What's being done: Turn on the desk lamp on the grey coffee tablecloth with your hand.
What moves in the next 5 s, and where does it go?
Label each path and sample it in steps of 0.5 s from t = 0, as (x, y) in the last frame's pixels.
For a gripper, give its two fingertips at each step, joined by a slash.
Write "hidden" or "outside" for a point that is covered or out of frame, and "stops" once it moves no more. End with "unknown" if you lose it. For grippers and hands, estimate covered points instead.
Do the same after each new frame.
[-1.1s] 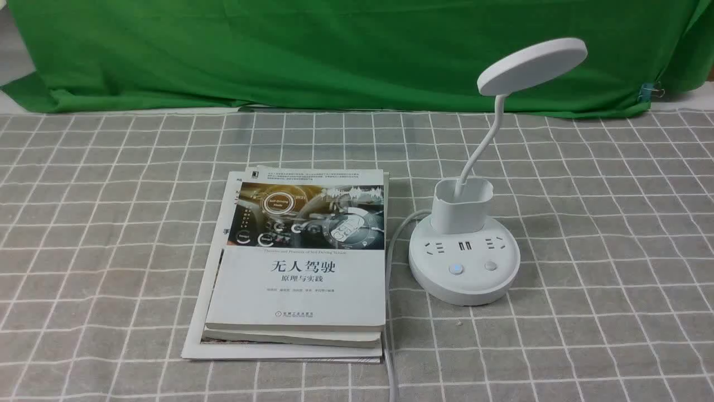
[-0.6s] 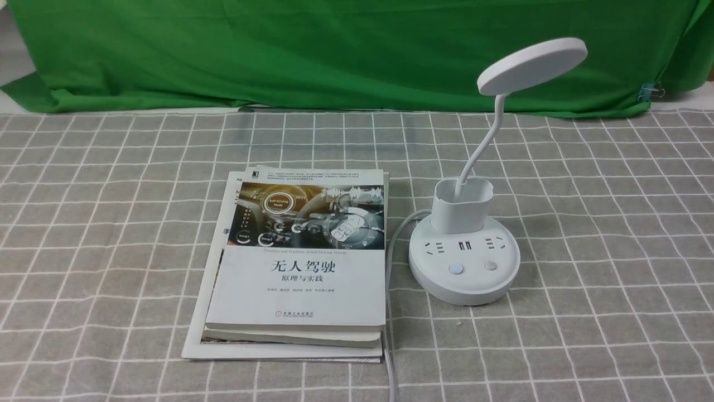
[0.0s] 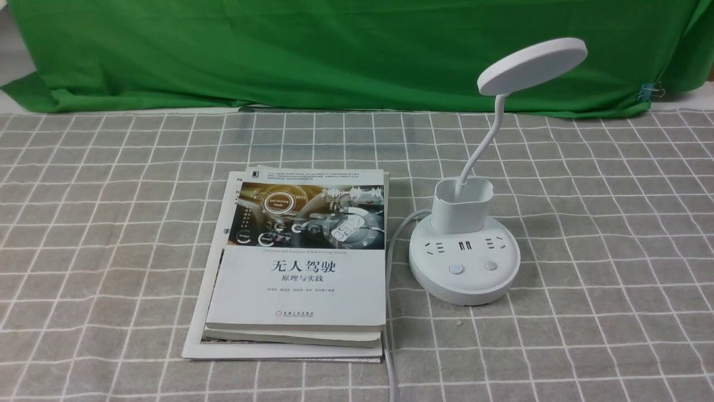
black robot gripper: outside outside outside outside (471, 237)/(477, 248) (464, 239)/(470, 250) (469, 250)/(476, 262) (540, 286)/(549, 301) (623, 318)/(629, 337) outside outside

